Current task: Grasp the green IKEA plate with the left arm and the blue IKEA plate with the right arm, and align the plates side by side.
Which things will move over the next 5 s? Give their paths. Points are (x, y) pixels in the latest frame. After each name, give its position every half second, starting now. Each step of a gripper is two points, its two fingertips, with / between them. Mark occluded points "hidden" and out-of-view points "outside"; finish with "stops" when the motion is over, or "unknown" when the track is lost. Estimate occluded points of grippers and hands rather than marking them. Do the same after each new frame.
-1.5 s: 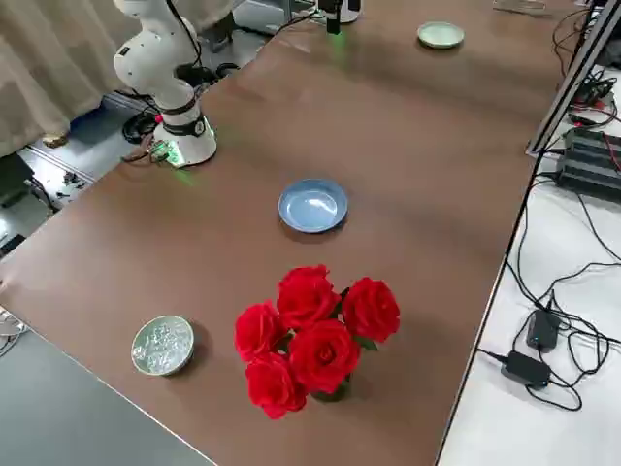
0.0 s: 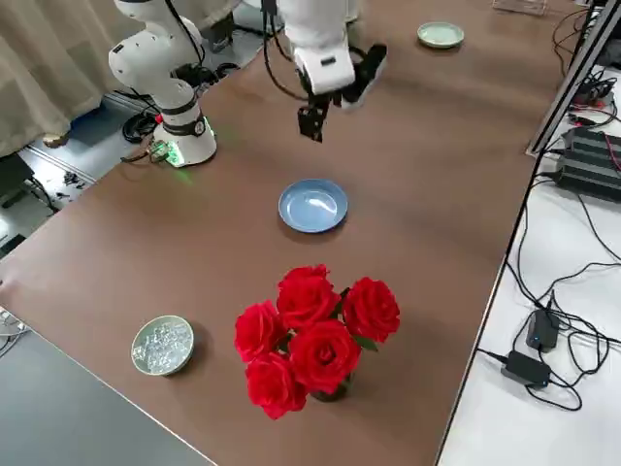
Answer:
blue plate: (313, 206) (313, 206) (313, 206) (314, 204) (316, 202) (318, 200) (324, 191) (334, 177) (339, 168) (344, 162) (348, 153)
green plate: (441, 35) (441, 35) (441, 35) (441, 35) (441, 35) (441, 35) (440, 36) (440, 37) (440, 41) (440, 46) (440, 49)
left gripper: (306, 136)/(319, 142) (298, 170)/(311, 175) (291, 204)/(302, 208) (291, 216)/(300, 220) (294, 214)/(302, 217) (298, 212)/(304, 215) (307, 203)/(311, 205) (318, 187)/(323, 189) (324, 179)/(329, 181) (329, 172)/(334, 174) (334, 162)/(339, 164)
right gripper: outside outside outside outside outside (436, 30)/(439, 30) (435, 32)/(438, 32) (435, 36)/(438, 36) (435, 41)/(438, 41) (436, 46)/(439, 46) (437, 50)/(440, 50)

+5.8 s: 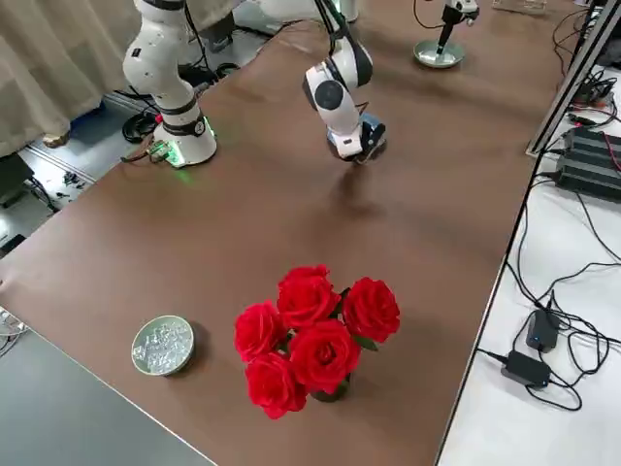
blue plate: (356, 135) (369, 125) (376, 119) (383, 113) (392, 108) (400, 104) (407, 99) (410, 95) stops
green plate: (439, 53) (437, 56) (437, 57) (437, 58) (437, 61) (437, 63) stops
left gripper: (343, 144)/(348, 146) (356, 134)/(361, 136) (364, 127)/(369, 129) (372, 120)/(376, 122) (380, 116)/(384, 118) (388, 111)/(392, 113) (395, 107)/(399, 109) (398, 103)/(402, 105) (400, 100)/(404, 102) stops
right gripper: (438, 53)/(441, 53) (437, 56)/(440, 56) (434, 57)/(437, 57) (432, 57)/(435, 57) (432, 61)/(435, 61) (432, 64)/(435, 64) stops

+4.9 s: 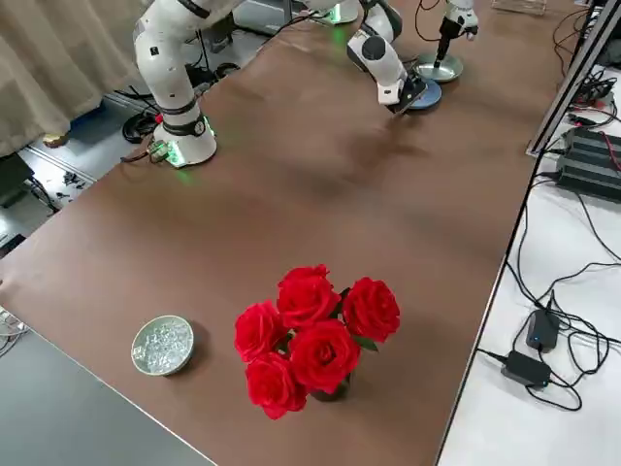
left gripper: (402, 99)/(407, 101) (400, 97)/(406, 100) (399, 95)/(406, 99) (403, 94)/(410, 98) (414, 95)/(421, 98) (388, 116)/(396, 119) (363, 110)/(371, 111) (339, 61)/(346, 62) (320, 23)/(327, 25) (319, 32)/(326, 34) (327, 33)/(334, 34)
right gripper: (435, 68)/(438, 68) (444, 47)/(447, 47) (453, 25)/(456, 26) (458, 13)/(462, 14) outside outside outside outside outside outside outside

